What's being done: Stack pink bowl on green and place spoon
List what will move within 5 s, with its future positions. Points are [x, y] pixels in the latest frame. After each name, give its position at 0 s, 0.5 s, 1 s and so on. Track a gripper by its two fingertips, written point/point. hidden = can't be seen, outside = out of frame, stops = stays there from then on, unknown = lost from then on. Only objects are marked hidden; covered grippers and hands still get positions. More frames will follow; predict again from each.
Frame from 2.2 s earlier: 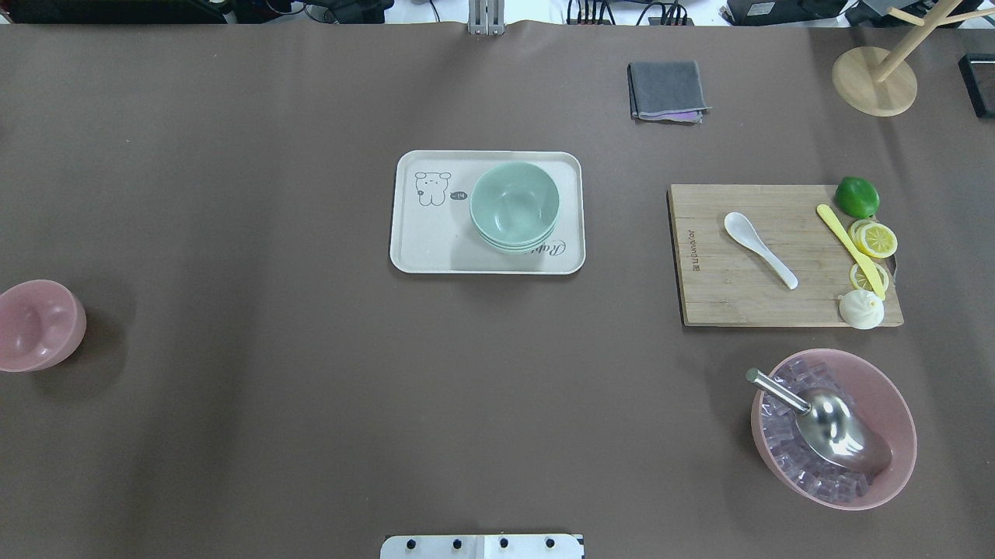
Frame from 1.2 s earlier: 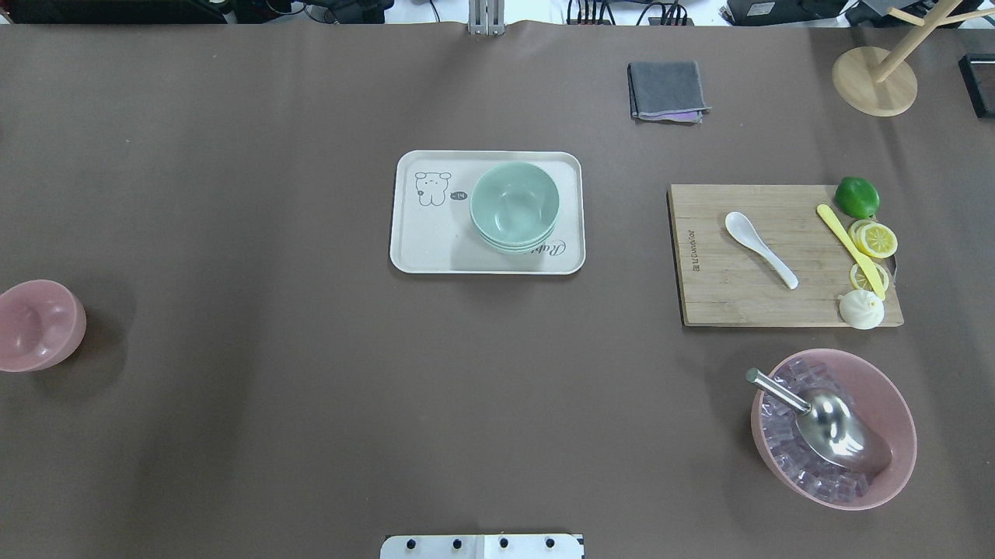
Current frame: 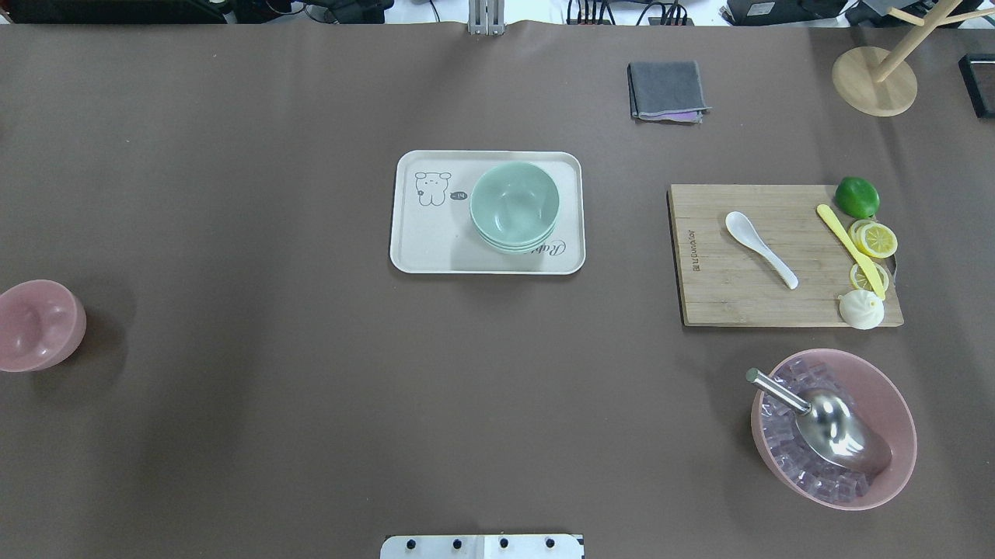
small pink bowl: [37, 326] [37, 326] [37, 326] [37, 326] [37, 326] [45, 321] [63, 309] [158, 222] [302, 192] [464, 185] [512, 183]
robot's left gripper: outside outside outside outside outside outside [17, 309]/[18, 310] [116, 227]/[118, 227] [271, 175]/[273, 175] [419, 201]/[422, 200] [468, 191]/[470, 190]

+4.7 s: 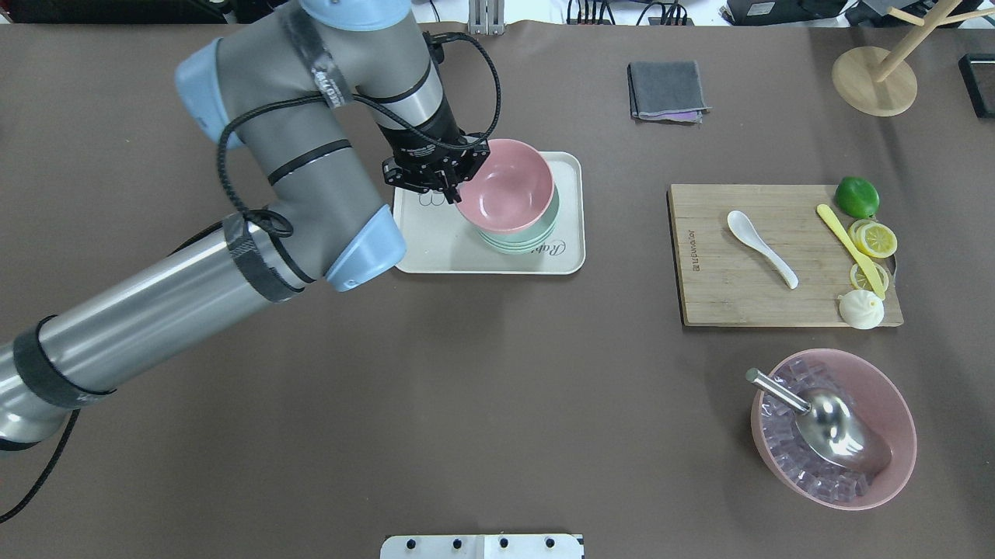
robot's left gripper: [456, 197]/[458, 196] [468, 192]/[470, 191] [473, 204]/[475, 203] [474, 207]/[476, 206] [472, 204]/[474, 204] [470, 209]/[473, 208] [438, 203]/[478, 194] [302, 167]/[357, 156] [73, 158]/[122, 161] outside outside
robot's right gripper: outside outside outside outside outside outside outside [960, 235]/outside [839, 221]/[898, 216] [778, 253]/[826, 228] [762, 280]/[799, 250]

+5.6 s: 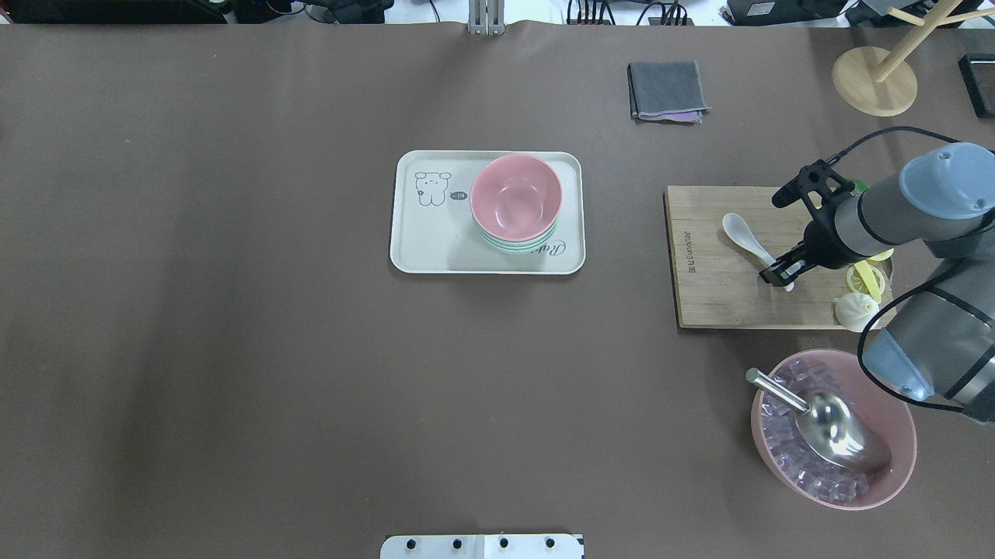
white spoon: [752, 247] [755, 245] [757, 244] [734, 213] [684, 192] [593, 180] [561, 190] [542, 203] [523, 217] stops
robot's right gripper: [762, 277]/[779, 263] [768, 270]/[779, 261] [771, 263]/[778, 257] [726, 228]/[735, 224] [660, 217]/[671, 214] [591, 209]/[603, 207] [525, 216]/[538, 215] [525, 230]/[537, 229] [527, 229]/[544, 227] [513, 216]/[571, 210] [591, 172]/[651, 167]

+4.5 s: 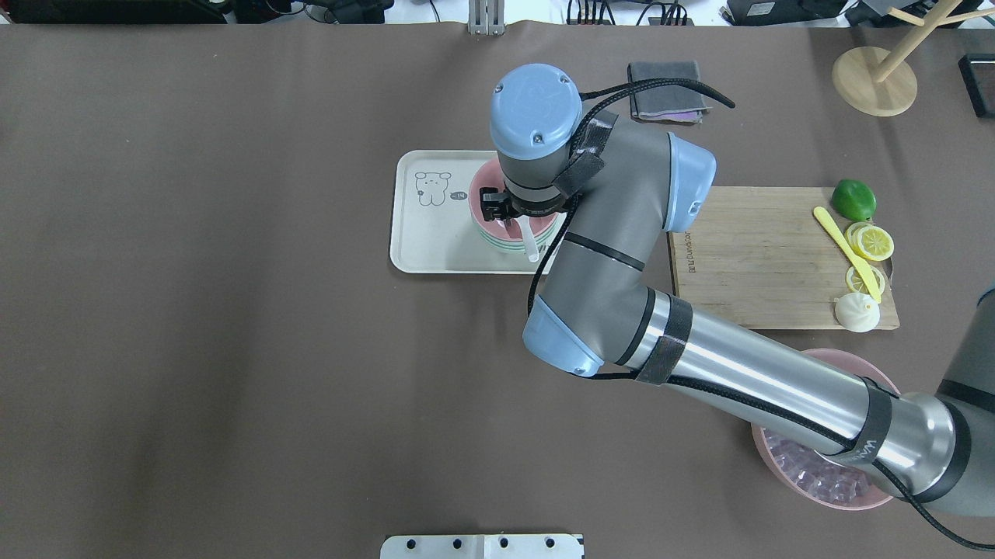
robot's right gripper: [514, 218]/[567, 212] [580, 176]/[640, 171] [741, 133]/[800, 134] [983, 160]/outside outside outside outside outside outside outside outside

